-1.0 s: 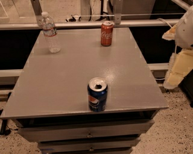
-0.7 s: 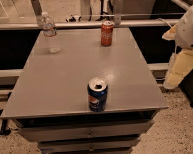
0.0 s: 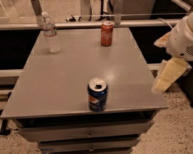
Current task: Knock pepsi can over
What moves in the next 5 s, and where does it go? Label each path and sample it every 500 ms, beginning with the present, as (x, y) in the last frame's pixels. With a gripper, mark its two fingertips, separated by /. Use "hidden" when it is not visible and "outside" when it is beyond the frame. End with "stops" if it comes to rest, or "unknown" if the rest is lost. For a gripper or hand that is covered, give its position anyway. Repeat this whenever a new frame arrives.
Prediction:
blue pepsi can: (98, 95) (98, 95) (98, 95) (98, 95) (97, 94) (97, 91) (99, 85) (101, 77) (104, 66) (101, 70) (101, 75)
robot gripper: (155, 91)/(155, 44) (133, 102)/(137, 58) (118, 107)/(123, 66) (106, 109)/(112, 69) (99, 106)/(105, 71) (96, 102)/(102, 73) (96, 95)/(103, 72) (99, 86)/(105, 68) (103, 75)/(107, 57) (103, 79)/(101, 61) (106, 84)/(100, 67)

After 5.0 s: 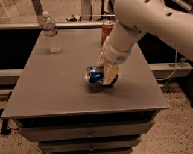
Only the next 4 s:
blue pepsi can: (101, 75) (103, 77) (105, 78) (106, 79) (107, 79) (107, 79) (107, 79) (107, 77) (104, 74)
robot gripper: (106, 84)/(100, 67) (108, 85)/(101, 68) (110, 87)/(103, 70) (113, 89)/(101, 66) (116, 92)/(99, 63) (120, 92)/(102, 60) (125, 92)/(105, 58) (131, 92)/(111, 55) (139, 91)/(122, 52)

